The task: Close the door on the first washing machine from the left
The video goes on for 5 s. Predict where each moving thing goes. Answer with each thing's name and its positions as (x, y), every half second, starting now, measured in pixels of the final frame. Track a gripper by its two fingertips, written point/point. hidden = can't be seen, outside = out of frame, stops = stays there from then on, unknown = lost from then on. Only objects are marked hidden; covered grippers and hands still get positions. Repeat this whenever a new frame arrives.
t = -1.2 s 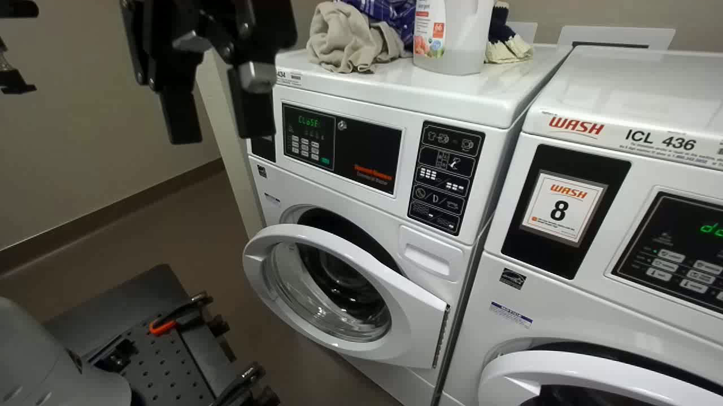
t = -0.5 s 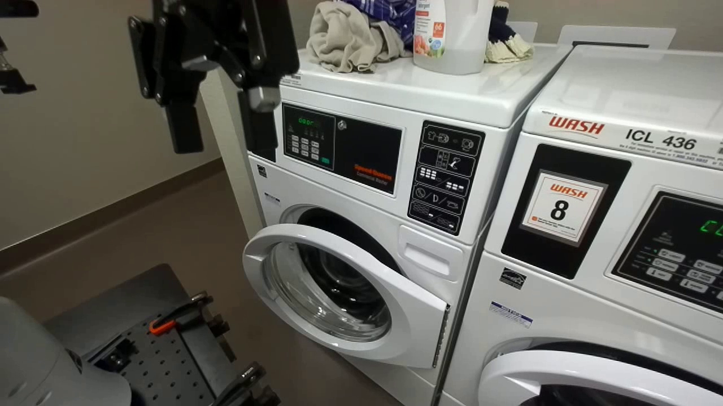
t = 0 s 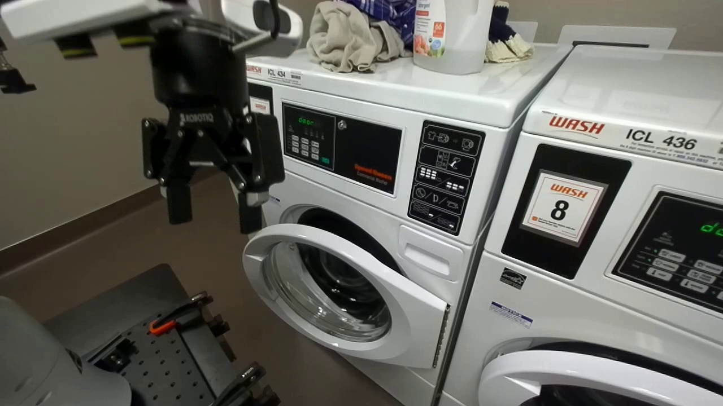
white round washing machine door: (345, 295) (345, 295) (345, 295) (345, 295) (345, 295) (345, 295) (345, 295) (349, 293) (354, 289) stops
gripper: (254, 230)/(188, 223) (279, 262)/(217, 257) (299, 269)/(242, 270) (288, 287)/(236, 290) (283, 299)/(235, 306) (297, 290)/(255, 304) (318, 263)/(284, 283) (326, 255)/(297, 278) (335, 240)/(310, 263) (340, 242)/(314, 263) (329, 264)/(295, 280)

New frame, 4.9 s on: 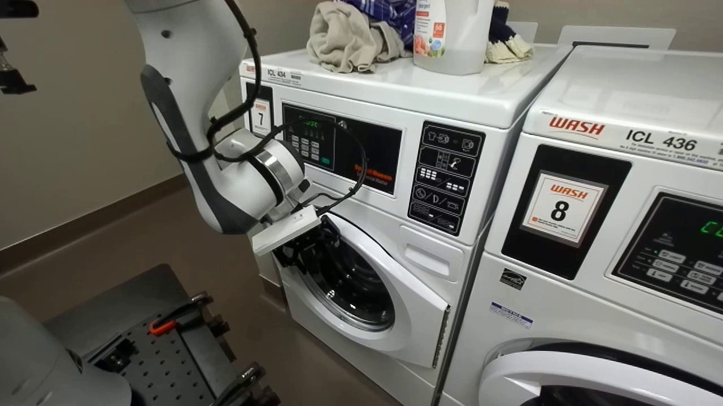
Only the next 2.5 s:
gripper: (337, 253)/(306, 270) (293, 283)/(255, 295) (276, 254)/(236, 262) (278, 209)/(236, 216) (274, 140)/(218, 147) (257, 73)/(189, 81)

